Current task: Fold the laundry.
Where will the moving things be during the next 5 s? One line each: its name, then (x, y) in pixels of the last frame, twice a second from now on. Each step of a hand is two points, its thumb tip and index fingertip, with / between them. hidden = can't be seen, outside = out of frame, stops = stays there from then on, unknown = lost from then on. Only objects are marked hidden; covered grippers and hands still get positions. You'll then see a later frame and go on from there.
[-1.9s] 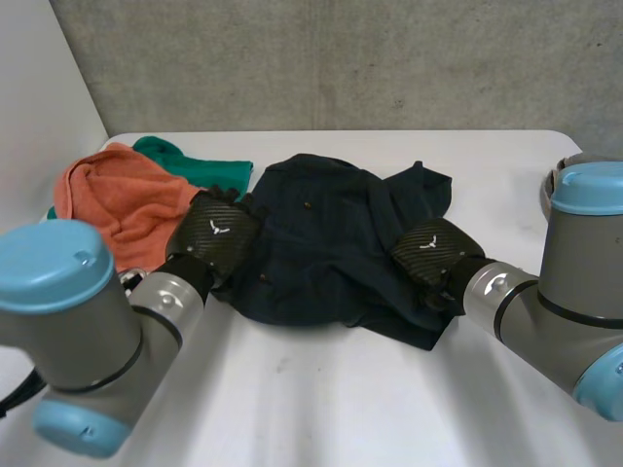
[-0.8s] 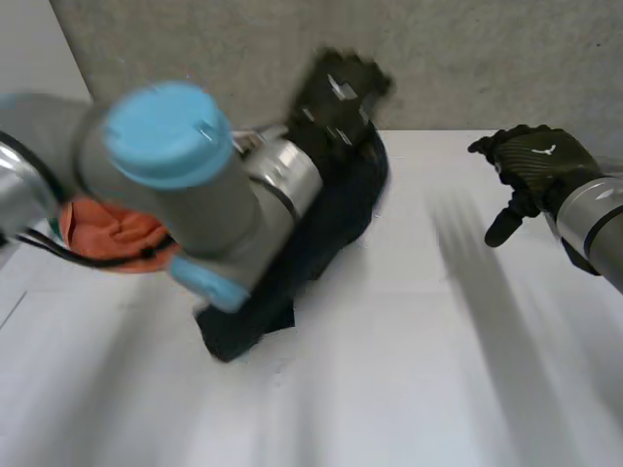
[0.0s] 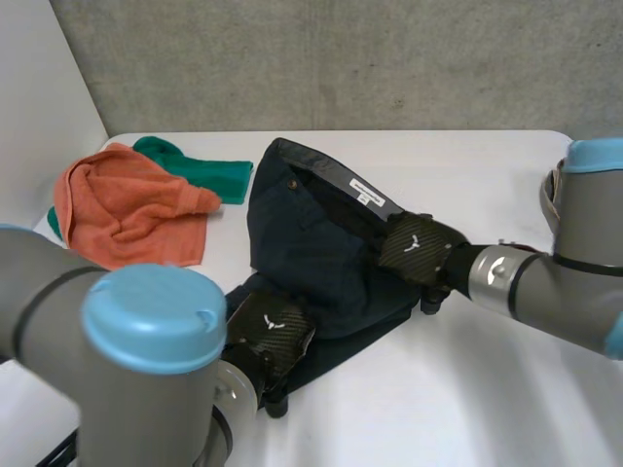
dark navy shorts: (316, 272) (333, 258) (316, 151) (295, 60) (315, 166) (333, 261) (335, 258) (346, 255) (351, 251) (351, 255) (354, 271)
left robot hand: (277, 409)/(310, 336) (279, 336)/(299, 302) (148, 76)/(169, 41) outside (209, 292)/(251, 230) (203, 319)/(238, 253) (207, 325)/(231, 274) (206, 293)/(224, 264) (214, 226)/(235, 200) (219, 205)/(248, 174) (203, 280)/(240, 244)
right robot hand: (428, 307)/(382, 255) (407, 280)/(376, 251) (482, 117)/(458, 83) outside (430, 333)/(403, 282) (422, 309)/(383, 262) (417, 291)/(379, 258) (449, 319)/(415, 291) (471, 298)/(434, 250) (476, 273)/(438, 212) (487, 315)/(449, 266)

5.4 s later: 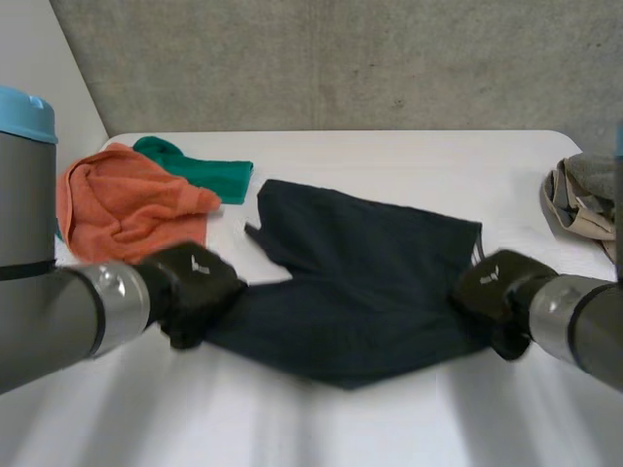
dark navy shorts: (355, 284) (320, 195) (285, 105) (322, 248) (327, 317) (327, 325) (322, 319) (319, 310) (326, 300) (341, 322) (350, 330)
left robot hand: (190, 341)/(234, 300) (192, 236)/(220, 193) (195, 131)/(206, 86) (187, 328)/(221, 283) (220, 281)/(261, 217) (250, 253)/(274, 219) (220, 251)/(244, 204) (192, 293)/(225, 220) (224, 445)/(267, 368) (221, 441)/(262, 381) (225, 443)/(262, 389)
right robot hand: (496, 348)/(458, 309) (449, 249)/(421, 211) (401, 150)/(384, 113) (459, 293)/(424, 259) (479, 358)/(443, 324) (476, 365)/(443, 328) (465, 357)/(433, 320) (458, 340)/(431, 304) (468, 302)/(456, 270) (491, 339)/(466, 306) (506, 358)/(475, 322)

